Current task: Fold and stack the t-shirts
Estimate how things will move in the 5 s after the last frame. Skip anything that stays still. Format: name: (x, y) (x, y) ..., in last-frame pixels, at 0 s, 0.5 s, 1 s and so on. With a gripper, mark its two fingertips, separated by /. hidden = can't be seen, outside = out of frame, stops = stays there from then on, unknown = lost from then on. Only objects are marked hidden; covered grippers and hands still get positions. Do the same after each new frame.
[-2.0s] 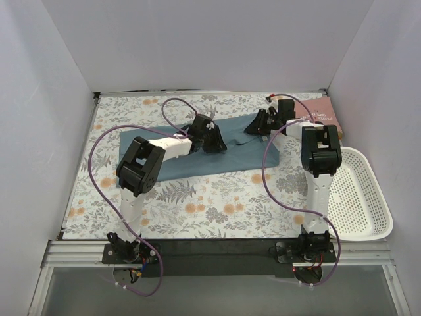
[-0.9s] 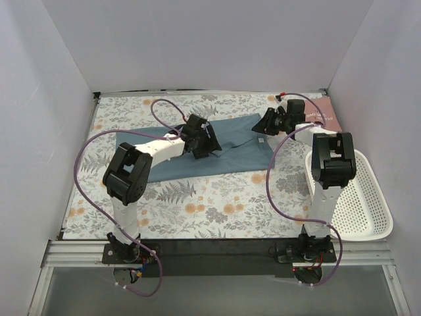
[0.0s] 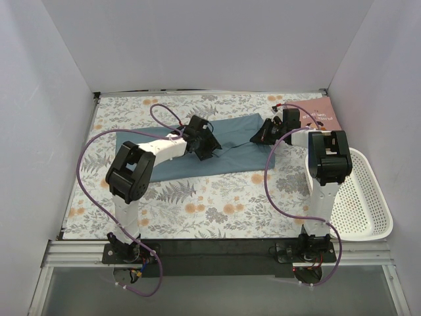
blue t-shirt: (196, 149) (196, 149) (196, 149) (196, 149) (196, 149) (196, 149) (196, 149) (196, 148) (197, 155) (204, 174) (212, 181)
robot's left gripper: (212, 156)/(221, 149) (216, 156)/(221, 152) (217, 155)/(219, 154) (215, 151)/(216, 150) (214, 152)/(216, 150) (210, 146)/(215, 143) (212, 149)/(215, 147) (187, 128)/(201, 123) (164, 140)/(177, 138) (178, 176)/(191, 171) (191, 183)/(204, 176)
robot's right gripper: (251, 140)/(251, 140) (250, 139)/(250, 139) (250, 138)/(250, 138) (250, 134)/(251, 134) (252, 133)/(254, 133) (232, 129)/(234, 130) (231, 135)/(233, 136) (240, 141)/(242, 142) (240, 158)/(243, 159) (238, 123)/(240, 124) (243, 129)/(246, 130)

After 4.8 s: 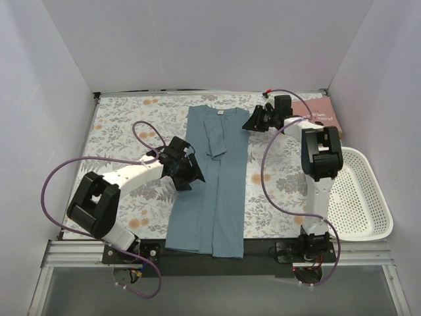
blue t-shirt: (212, 181) (212, 181) (217, 169) (222, 161) (222, 161) (222, 161) (222, 161) (222, 161) (222, 161) (219, 168) (216, 167)
robot's left gripper: (192, 188)/(205, 181) (188, 165)/(198, 161) (197, 147)/(205, 143) (192, 144)/(206, 139) (174, 200)/(194, 194) (170, 219)/(189, 213) (172, 219)/(191, 214) (173, 222)/(191, 218) (181, 223)/(190, 221) (188, 224)/(191, 224) (185, 240)/(186, 240)
robot's right gripper: (242, 127)/(245, 128) (235, 157)/(238, 158) (236, 148)/(238, 148) (249, 147)/(253, 148) (256, 203)/(266, 202) (257, 219)/(265, 217) (254, 223)/(261, 222) (257, 223)/(258, 223) (257, 223)/(257, 223) (257, 223)/(257, 223) (260, 236)/(260, 236)

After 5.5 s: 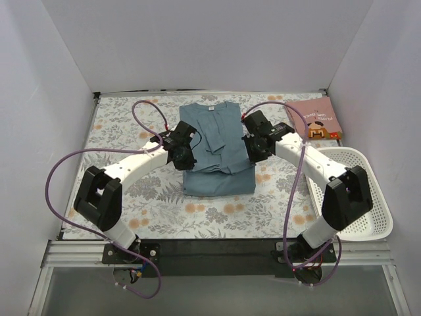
robot's left gripper: (190, 168)/(192, 167) (185, 152)/(187, 152) (184, 156)/(186, 156) (177, 157)/(191, 151) (189, 180)/(196, 178) (188, 179)/(195, 175) (189, 189)/(192, 185) (187, 181)/(190, 177) (186, 180)/(189, 176) (192, 159)/(195, 155) (188, 155)/(192, 150)
robot's right gripper: (252, 162)/(252, 162) (250, 147)/(250, 147) (245, 148)/(245, 148) (245, 147)/(249, 145) (232, 155)/(235, 154) (230, 154)/(234, 154) (237, 181)/(240, 183) (223, 173)/(226, 174) (208, 185)/(211, 188) (228, 145)/(230, 147) (233, 147)/(236, 151)

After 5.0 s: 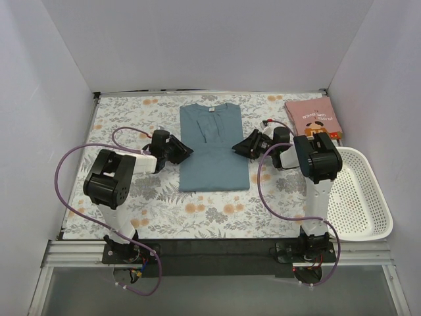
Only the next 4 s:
robot's left gripper: (189, 155)/(192, 151) (171, 156)/(186, 147) (167, 188)/(186, 181) (168, 190)/(187, 184) (168, 190)/(187, 185) (168, 190)/(187, 185) (167, 191)/(187, 185) (173, 194)/(186, 190) (176, 192)/(189, 188)
robot's right gripper: (233, 147)/(235, 150) (244, 147)/(252, 148) (244, 183)/(254, 181) (245, 189)/(253, 187) (245, 187)/(253, 185) (245, 187)/(253, 185) (248, 187)/(248, 187) stops

